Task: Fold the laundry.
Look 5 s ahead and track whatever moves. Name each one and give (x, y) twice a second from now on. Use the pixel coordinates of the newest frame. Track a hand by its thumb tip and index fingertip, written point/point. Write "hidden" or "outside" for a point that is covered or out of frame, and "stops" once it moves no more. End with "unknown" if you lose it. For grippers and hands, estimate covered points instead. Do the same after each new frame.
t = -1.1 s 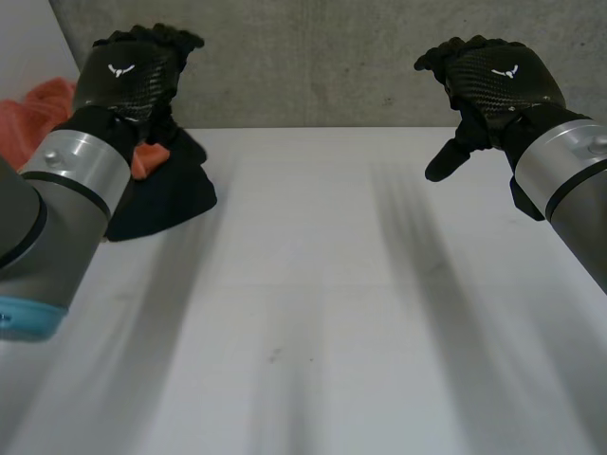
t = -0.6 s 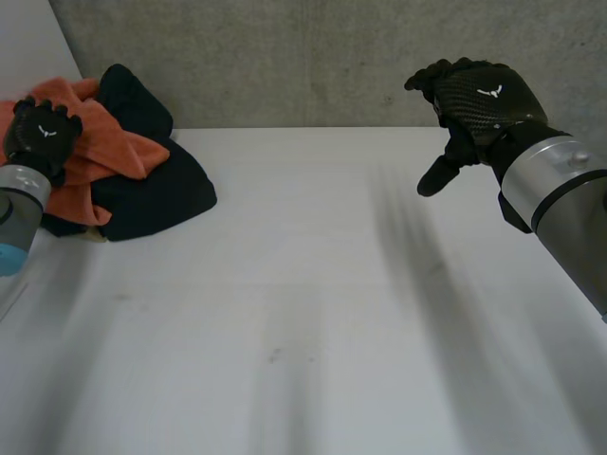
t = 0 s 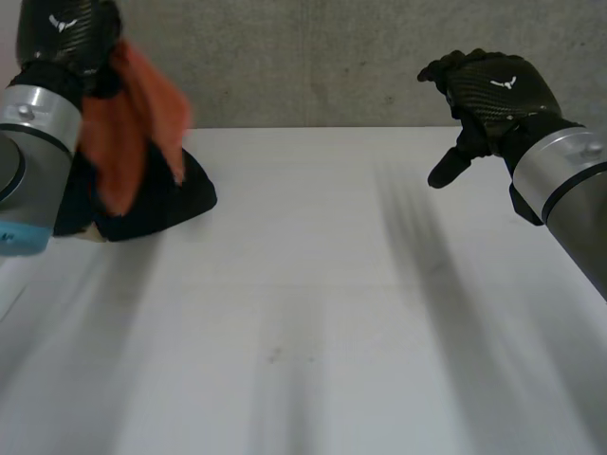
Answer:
orange towel: (129, 126) (321, 313) (314, 298) (307, 283) (310, 265) (313, 265) (318, 265) (320, 262) (314, 248) (295, 244) (273, 242)
left robot hand: (113, 86)/(119, 38) (305, 270)/(328, 172) (230, 275)/(255, 185) (155, 281)/(182, 199) (152, 299)/(181, 226) (159, 318)/(189, 257) (169, 301)/(194, 252) (177, 268)/(196, 230) (177, 207)/(188, 178) (178, 173)/(185, 145) (179, 144)/(184, 117)
right robot hand: (434, 182)/(420, 78) (441, 180)/(427, 76) (451, 221)/(432, 146) (460, 263)/(436, 217) (464, 231)/(442, 191) (487, 295)/(455, 225) (488, 319)/(456, 242) (473, 324)/(443, 250) (412, 295)/(386, 237) (394, 278)/(369, 227) (387, 265)/(362, 218)

